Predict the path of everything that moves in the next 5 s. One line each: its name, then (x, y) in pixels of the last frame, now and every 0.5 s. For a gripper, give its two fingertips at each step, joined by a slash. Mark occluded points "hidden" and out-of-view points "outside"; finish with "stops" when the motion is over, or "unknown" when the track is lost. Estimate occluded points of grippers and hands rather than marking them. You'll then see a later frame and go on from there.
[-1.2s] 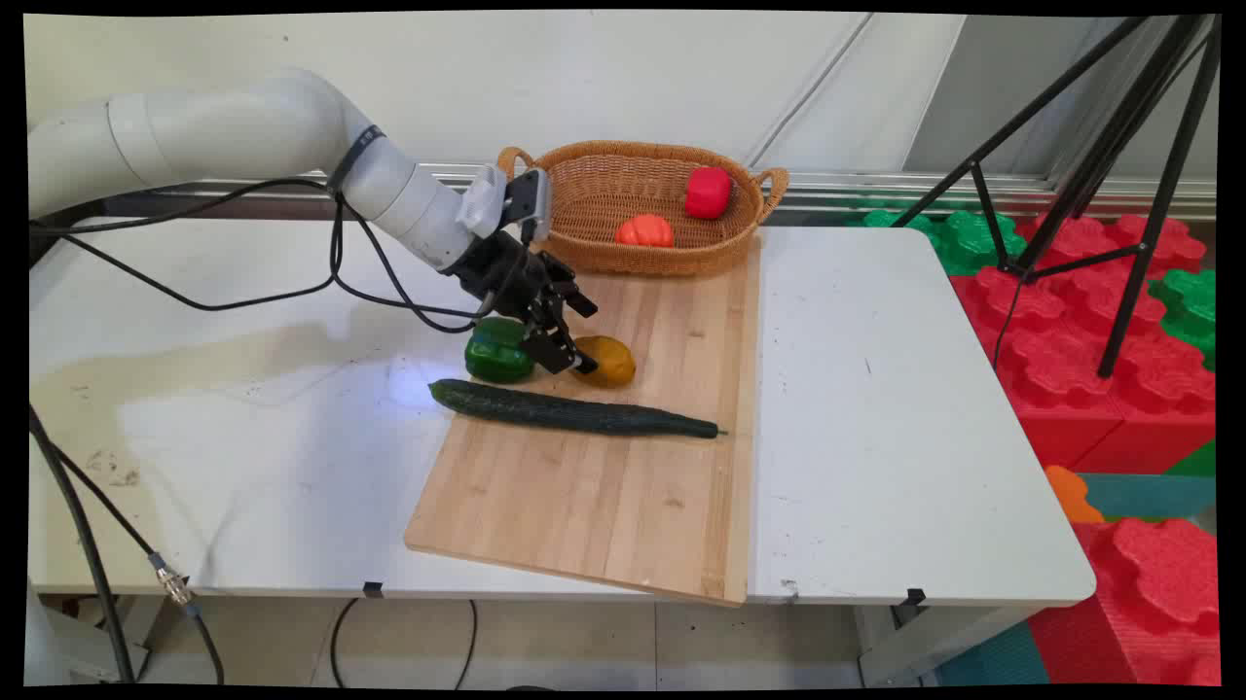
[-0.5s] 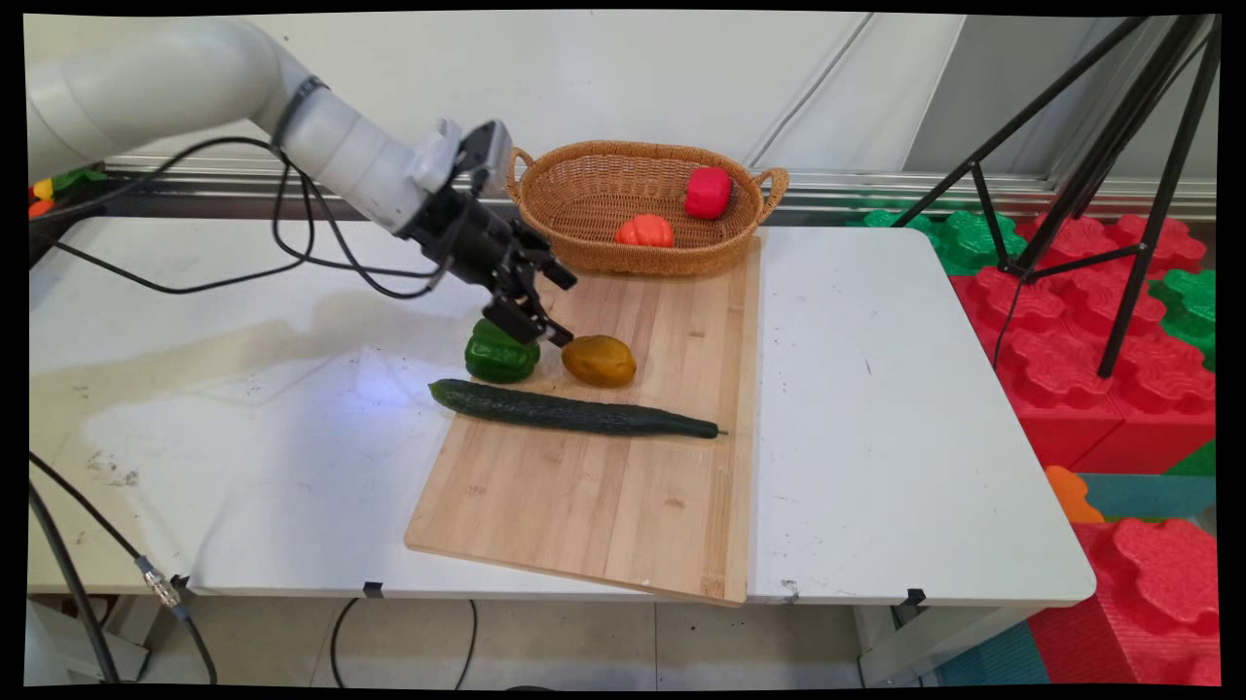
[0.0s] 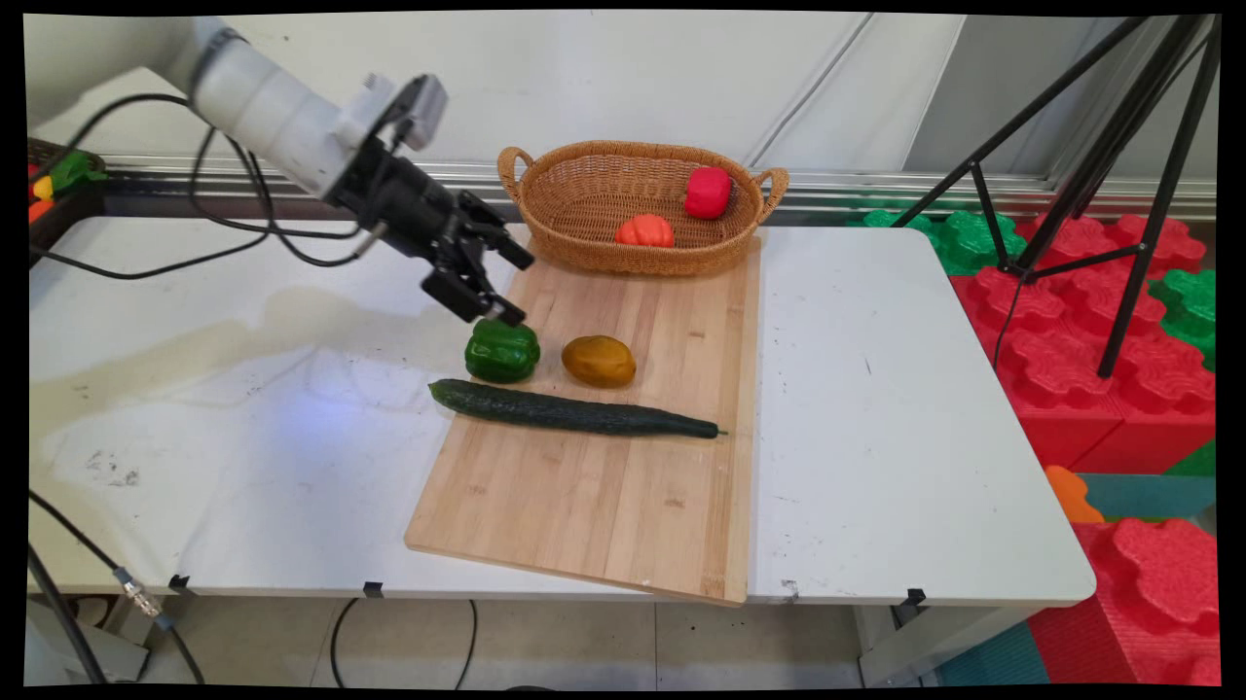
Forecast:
dark green cucumber: (567, 412) (567, 412) (567, 412) (567, 412) (567, 412) (571, 402) (578, 389) (581, 391) (584, 395) (586, 390) (582, 341)
black robot gripper: (520, 319)/(530, 262) (479, 333)/(493, 275) (438, 347)/(457, 287) (409, 367)/(432, 306) (427, 413)/(449, 350) (446, 441)/(466, 378) (464, 445)/(481, 383) (477, 438)/(489, 387) (485, 427)/(492, 392) (480, 416)/(486, 383) (467, 370)/(473, 338)

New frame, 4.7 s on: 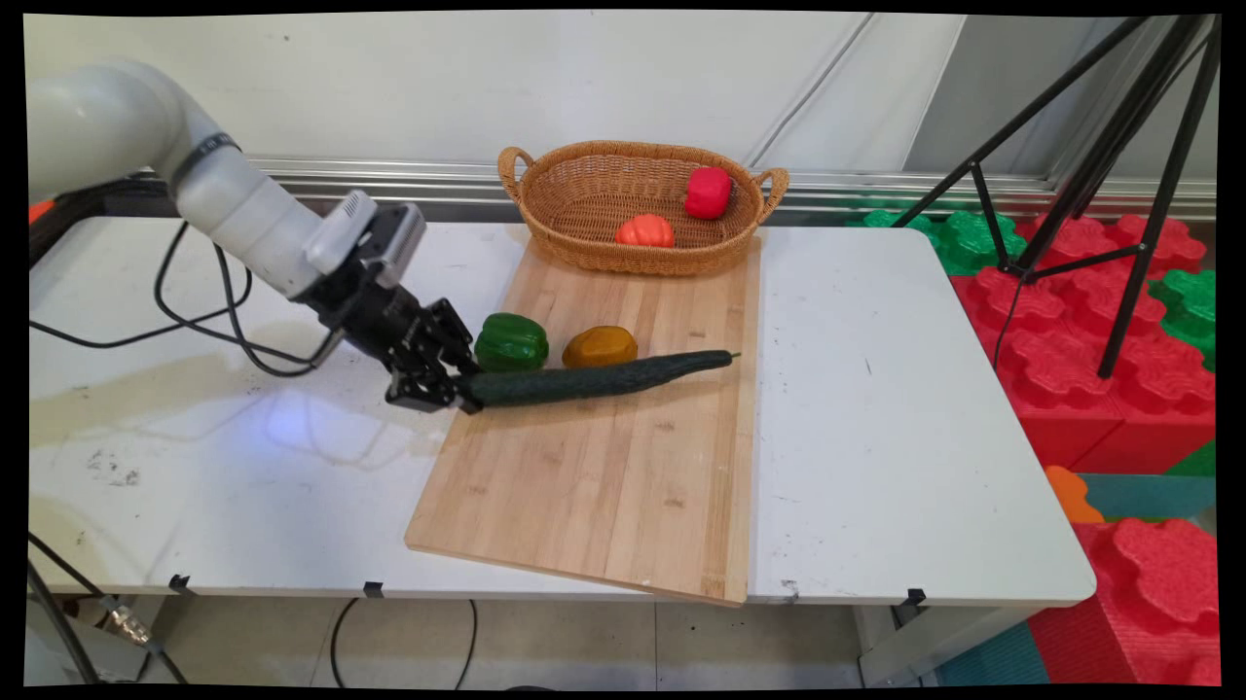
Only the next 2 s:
dark green cucumber: (586, 381) (579, 306) (572, 224) (589, 169) (604, 144)
black robot gripper: (475, 408)/(481, 375) (461, 337)/(466, 306) (460, 259)/(465, 226) (482, 202)/(486, 173) (506, 171)/(510, 142)

